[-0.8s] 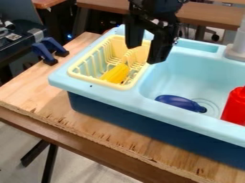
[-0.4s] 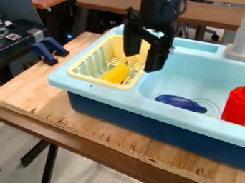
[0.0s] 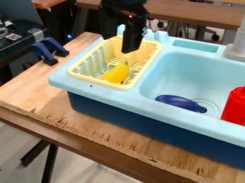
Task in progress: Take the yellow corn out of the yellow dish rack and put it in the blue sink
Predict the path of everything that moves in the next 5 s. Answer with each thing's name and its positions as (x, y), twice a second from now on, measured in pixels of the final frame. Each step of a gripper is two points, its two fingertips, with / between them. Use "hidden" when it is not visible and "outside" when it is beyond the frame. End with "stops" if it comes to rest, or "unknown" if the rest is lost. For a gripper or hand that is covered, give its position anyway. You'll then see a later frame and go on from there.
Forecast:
yellow toy corn: (114, 75) (114, 75) (114, 75) (114, 75) (113, 74) (111, 74) (113, 54) (132, 43) (160, 58) (167, 78) (168, 83)
black robot gripper: (110, 37)/(129, 52) (106, 47)/(126, 59) (104, 56)/(123, 66) (104, 66)/(122, 75) (103, 70)/(119, 80) (103, 73)/(117, 82) (108, 51)/(123, 59) (127, 39)/(144, 47) (153, 57)/(171, 62) (160, 77)/(178, 81) (159, 76)/(178, 82)

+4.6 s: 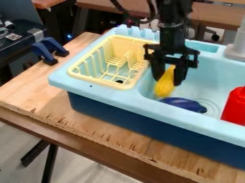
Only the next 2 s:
yellow toy corn: (166, 82) (169, 84) (172, 86) stops
black robot gripper: (159, 80)/(177, 85) (158, 75)/(179, 82) (158, 70)/(181, 78) (162, 61)/(187, 71) (169, 50)/(195, 62)

